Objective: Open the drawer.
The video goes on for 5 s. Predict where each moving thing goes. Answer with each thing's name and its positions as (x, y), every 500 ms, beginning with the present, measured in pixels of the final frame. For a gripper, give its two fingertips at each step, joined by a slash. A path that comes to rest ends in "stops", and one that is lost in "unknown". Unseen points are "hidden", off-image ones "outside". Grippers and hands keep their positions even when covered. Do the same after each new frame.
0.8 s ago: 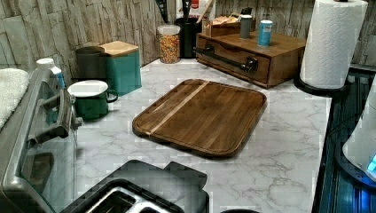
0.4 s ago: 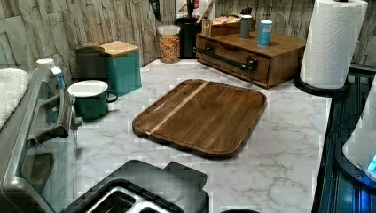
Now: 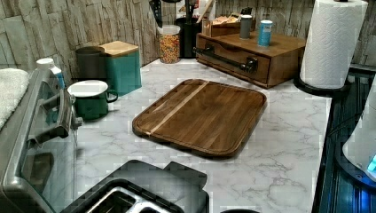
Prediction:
black robot gripper: (160, 27)/(189, 22) (175, 34)/(200, 27) (193, 32)/(214, 26) (204, 34)/(225, 27) (204, 43)/(224, 36) (204, 48)/(223, 40) (204, 51)/(222, 42) (207, 62)/(226, 54) (206, 71)/(227, 62) (212, 80)/(233, 70) (213, 82)/(233, 72)

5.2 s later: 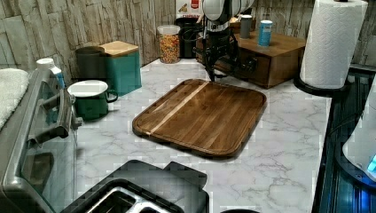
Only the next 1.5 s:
wooden drawer with black handle: (234, 58) (233, 59) (229, 61) (224, 64)
black robot gripper: (213, 82)/(233, 72) (211, 82)/(232, 72) (205, 83)/(226, 73) (198, 84)/(219, 74)

